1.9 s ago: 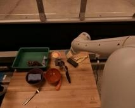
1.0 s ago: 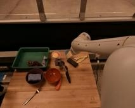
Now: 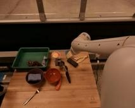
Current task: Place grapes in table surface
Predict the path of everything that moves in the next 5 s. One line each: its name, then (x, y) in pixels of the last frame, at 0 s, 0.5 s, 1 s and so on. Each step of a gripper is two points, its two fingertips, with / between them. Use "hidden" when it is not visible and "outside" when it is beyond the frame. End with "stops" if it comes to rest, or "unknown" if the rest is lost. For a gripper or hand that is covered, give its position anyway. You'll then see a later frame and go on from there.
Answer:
robot's right gripper: (67, 57)/(78, 50) (67, 57)/(78, 49) (57, 52)/(66, 43) (46, 52)/(55, 44) (46, 54)/(55, 45) (37, 63)/(47, 54) (29, 69)/(40, 59) (27, 69)/(37, 58) (25, 71)/(34, 61) (26, 67)/(34, 57) (28, 66)/(35, 56)

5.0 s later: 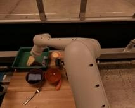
bunch of dark grapes: (34, 64) (34, 64) (34, 64) (35, 64) (35, 65) (35, 66) (36, 66) (35, 63) (36, 58) (43, 59) (53, 64)
purple bowl: (35, 77) (35, 77) (35, 77) (35, 77) (34, 78) (34, 79) stops
blue-grey sponge: (35, 77) (35, 77) (35, 77) (35, 78) (34, 79) (34, 80) stops
small clear bottle: (44, 61) (44, 61) (44, 61) (44, 61) (44, 62) (43, 63) (43, 63) stops
robot's right gripper: (28, 66)/(35, 56) (27, 68)/(35, 58) (27, 66)/(36, 58) (30, 65)/(39, 57) (30, 67)/(39, 60) (30, 68)/(36, 63) (33, 66)/(34, 65) (30, 61)/(31, 60) (30, 55)/(30, 54) (40, 58)/(40, 58) (51, 64)/(52, 64)

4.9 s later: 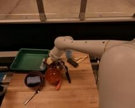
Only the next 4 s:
bunch of dark grapes: (52, 64) (55, 65) (58, 67) (71, 70) (81, 74) (78, 75) (74, 76) (71, 76) (71, 76)
black-handled brush: (66, 71) (66, 71) (66, 71) (66, 71) (66, 71) (65, 71) (64, 71) (63, 72) (61, 73)
small metal cup: (58, 62) hidden hidden (58, 62) (58, 62) (57, 63) (55, 63) (55, 63) (60, 59)
peach: hidden hidden (55, 55) (56, 55) (56, 55) (56, 55) (56, 55) (55, 55) (54, 52)
robot's right gripper: (49, 63)/(49, 62) (54, 66)/(54, 65) (55, 65)/(56, 65) (68, 66)/(69, 66) (79, 71)/(80, 71) (72, 72)/(79, 70) (65, 71)/(76, 69) stops

